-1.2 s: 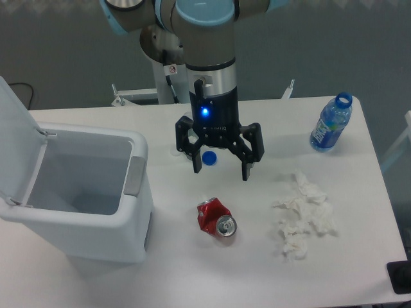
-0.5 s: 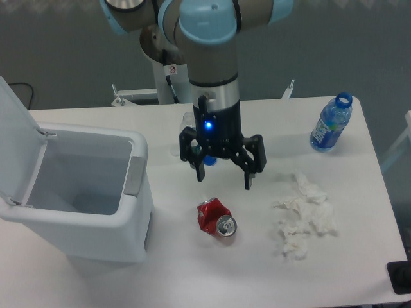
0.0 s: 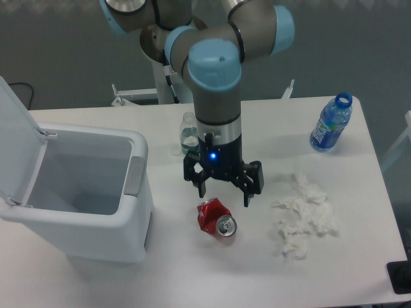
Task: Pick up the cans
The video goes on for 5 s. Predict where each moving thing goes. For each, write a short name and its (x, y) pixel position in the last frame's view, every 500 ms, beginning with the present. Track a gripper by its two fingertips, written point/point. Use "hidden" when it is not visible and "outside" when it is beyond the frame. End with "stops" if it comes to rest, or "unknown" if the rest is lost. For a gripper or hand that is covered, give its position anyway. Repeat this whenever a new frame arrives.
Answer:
gripper: (245, 204)/(205, 195) (245, 215)/(206, 206) (252, 211)/(214, 214) (248, 217)/(211, 224) (249, 226)/(215, 237) (247, 225)/(214, 236) (245, 224)/(213, 235) (245, 221)/(213, 232) (246, 223)/(213, 234) (243, 225)/(216, 234) (243, 227)/(219, 234)

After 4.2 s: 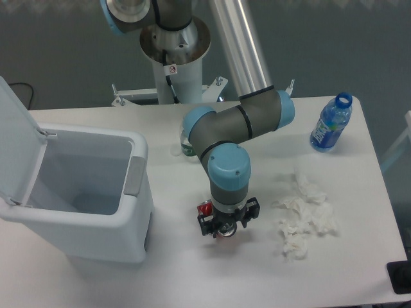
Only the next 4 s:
crushed red can: (216, 218) (217, 217) (217, 217) (217, 217) (217, 218) (217, 218) (222, 220) (228, 220) (240, 215)
gripper: (244, 224)/(215, 233) (241, 225)/(217, 233) (244, 228)/(220, 235) (248, 224)/(216, 233) (245, 220)/(212, 230) (240, 223)/(216, 230) (238, 224)/(217, 230) (248, 226)/(225, 231) (259, 224)/(235, 220)

